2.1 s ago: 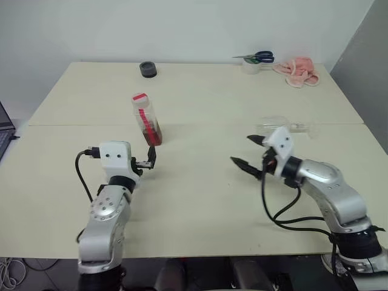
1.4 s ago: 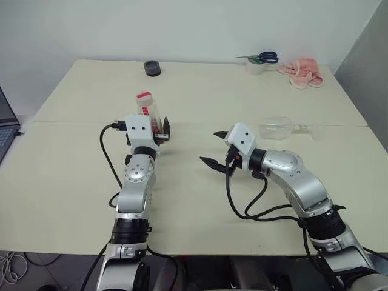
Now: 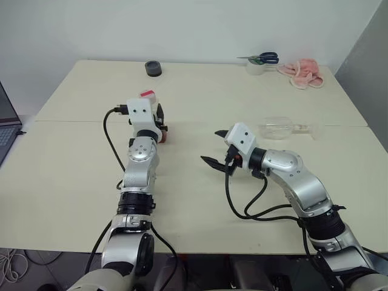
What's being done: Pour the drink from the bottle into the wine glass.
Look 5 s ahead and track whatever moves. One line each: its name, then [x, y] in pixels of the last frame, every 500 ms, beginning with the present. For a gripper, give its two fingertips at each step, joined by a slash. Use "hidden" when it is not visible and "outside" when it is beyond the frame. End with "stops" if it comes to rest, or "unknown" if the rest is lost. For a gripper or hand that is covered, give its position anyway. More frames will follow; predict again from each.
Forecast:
clear bottle with red tape: [155, 119] [174, 131] [201, 148] [206, 149] [207, 146] [206, 144] [206, 142] [209, 139] [212, 137] [213, 137] [215, 140]
bottle cap with red tape: [147, 96] [172, 107] [204, 122] [208, 124] [209, 122] [207, 120] [206, 118] [210, 115] [213, 115] [215, 115] [217, 116]
left gripper: [141, 105]/[159, 103] [166, 116]/[186, 120] [196, 132]/[215, 139] [200, 134]/[219, 142] [202, 132]/[222, 139] [201, 129]/[221, 137] [199, 126]/[219, 134] [202, 123]/[222, 132] [205, 122]/[224, 133] [206, 121]/[226, 134] [208, 124]/[229, 136]
right gripper: [201, 156]/[214, 133] [207, 124]/[224, 102] [195, 125]/[213, 104] [193, 129]/[210, 112] [198, 126]/[207, 114] [209, 124]/[221, 104] [220, 122]/[236, 95] [212, 125]/[229, 106] [207, 124]/[222, 112] [206, 124]/[220, 110] [210, 127]/[221, 110]

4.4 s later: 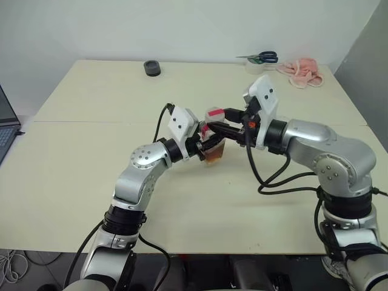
clear bottle with red tape: [213, 137] [215, 140] [216, 143] [218, 145] [218, 145] [218, 145] [220, 145] [223, 146] [223, 150] [219, 148] [220, 147]
bottle cap with red tape: [215, 115] [217, 116] [219, 118] [221, 120] [221, 121] [221, 121] [224, 122] [226, 123] [226, 127] [222, 124] [222, 123]
left gripper: [206, 121]/[226, 133] [208, 123]/[229, 136] [210, 126]/[232, 138] [212, 128]/[235, 141] [211, 129]/[234, 141] [211, 129]/[233, 140] [213, 129]/[236, 141] [216, 130]/[238, 142] [216, 133]/[239, 146] [213, 132]/[235, 143] [213, 130]/[236, 142]
right gripper: [206, 124]/[221, 110] [209, 127]/[221, 110] [213, 129]/[223, 112] [216, 131]/[226, 110] [214, 127]/[229, 105] [211, 124]/[231, 102] [212, 126]/[227, 107] [214, 129]/[224, 113] [217, 138]/[217, 119] [217, 135]/[221, 104] [210, 124]/[228, 97]

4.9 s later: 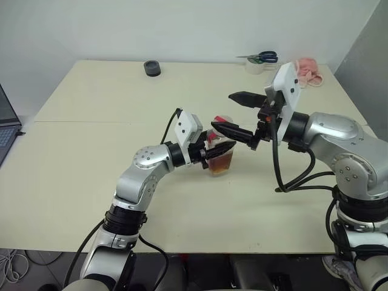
clear bottle with red tape: [221, 147] [219, 147] [218, 148] [217, 148] [217, 148] [217, 148] [216, 146] [219, 143] [204, 135] [194, 131] [168, 124]
bottle cap with red tape: [222, 123] [222, 123] [221, 124] [220, 124] [220, 123] [228, 106] [317, 139] [315, 166] [300, 168] [301, 178] hidden
left gripper: [213, 130]/[236, 142] [212, 131]/[234, 143] [211, 132]/[233, 144] [210, 132]/[232, 144] [210, 132]/[233, 142] [210, 132]/[233, 142] [210, 130]/[232, 140] [212, 128]/[234, 138] [197, 120]/[218, 127] [186, 117]/[207, 123] [159, 112]/[179, 114]
right gripper: [210, 123]/[228, 96] [209, 128]/[226, 104] [213, 133]/[228, 108] [205, 132]/[221, 107] [208, 127]/[216, 113] [218, 112]/[221, 96] [307, 138]/[318, 134] [295, 162]/[317, 159] [282, 166]/[302, 153] [268, 150]/[287, 136] [230, 149]/[247, 130]

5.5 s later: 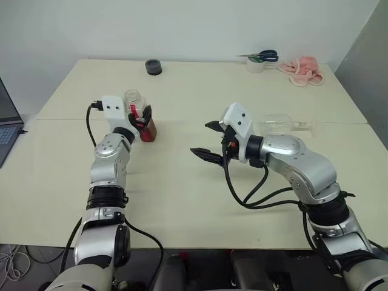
clear bottle with red tape: [141, 116] [141, 116] [143, 116] [138, 119] [137, 119] [138, 119] [136, 119] stops
bottle cap with red tape: hidden hidden [299, 182] [294, 178] [295, 179] [295, 180] [293, 178] stops
clear wine glass: [287, 126] [287, 126] [289, 126] [281, 125] [282, 125] [282, 124] [268, 112] [234, 82] [226, 98] [217, 113] [210, 126]
left gripper: [129, 107]/[150, 105] [121, 112]/[149, 112] [121, 134]/[149, 137] [197, 141]/[218, 157] [207, 137]/[227, 153] [207, 136]/[227, 152] [194, 136]/[215, 151] [164, 138]/[187, 150] [155, 140]/[178, 153] [146, 143]/[170, 155] [139, 145]/[164, 156]
right gripper: [190, 149]/[204, 125] [190, 147]/[204, 122] [216, 142]/[229, 118] [293, 123]/[307, 100] [291, 133]/[301, 105] [285, 133]/[293, 112] [267, 121]/[275, 109] [230, 99]/[239, 95] [220, 118]/[230, 112] [211, 137]/[220, 130] [201, 154]/[214, 143]

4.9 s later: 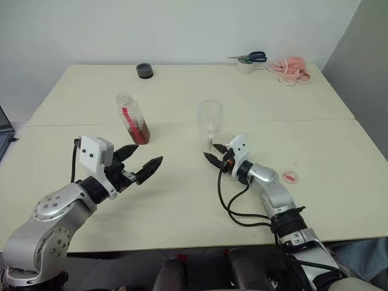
clear bottle with red tape: [133, 119] [136, 118] [139, 117] [142, 116] [142, 115] [144, 110] [158, 93] [179, 86] [192, 82] [193, 80] [192, 77]
bottle cap with red tape: [290, 178] [293, 179] [295, 180] [299, 181] [299, 181] [302, 182] [303, 183] [300, 181] stops
clear wine glass: [210, 126] [213, 127] [215, 128] [219, 127] [219, 127] [223, 127] [224, 127] [221, 127] stops
left gripper: [139, 145]/[163, 156] [121, 130]/[150, 136] [99, 112]/[133, 112] [115, 112]/[146, 112] [127, 109]/[156, 109] [132, 100]/[156, 100] [153, 88]/[170, 85] [182, 89]/[192, 76] [200, 91]/[206, 73] [200, 90]/[208, 72] [199, 87]/[207, 70]
right gripper: [204, 152]/[213, 144] [208, 135]/[220, 117] [217, 112]/[227, 85] [214, 114]/[224, 86] [212, 116]/[223, 88] [233, 125]/[246, 101] [253, 145]/[267, 123] [248, 149]/[265, 124] [245, 150]/[263, 124] [244, 146]/[262, 121] [242, 145]/[260, 119]

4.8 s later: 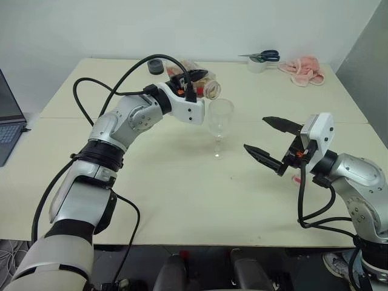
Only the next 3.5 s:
clear bottle with red tape: [193, 79] [192, 75] [191, 72] [191, 72] [190, 72] [187, 81] [170, 101] [141, 121]
left gripper: [200, 89]/[209, 72] [199, 85]/[208, 69] [199, 83]/[208, 67] [199, 83]/[207, 67] [197, 82]/[206, 67] [196, 88]/[200, 71] [173, 99]/[178, 86] [125, 110]/[151, 110]
right gripper: [244, 144]/[262, 119] [242, 144]/[260, 118] [241, 143]/[259, 117] [238, 144]/[256, 118] [238, 143]/[256, 117] [234, 140]/[253, 114] [222, 140]/[238, 112] [204, 150]/[215, 118]

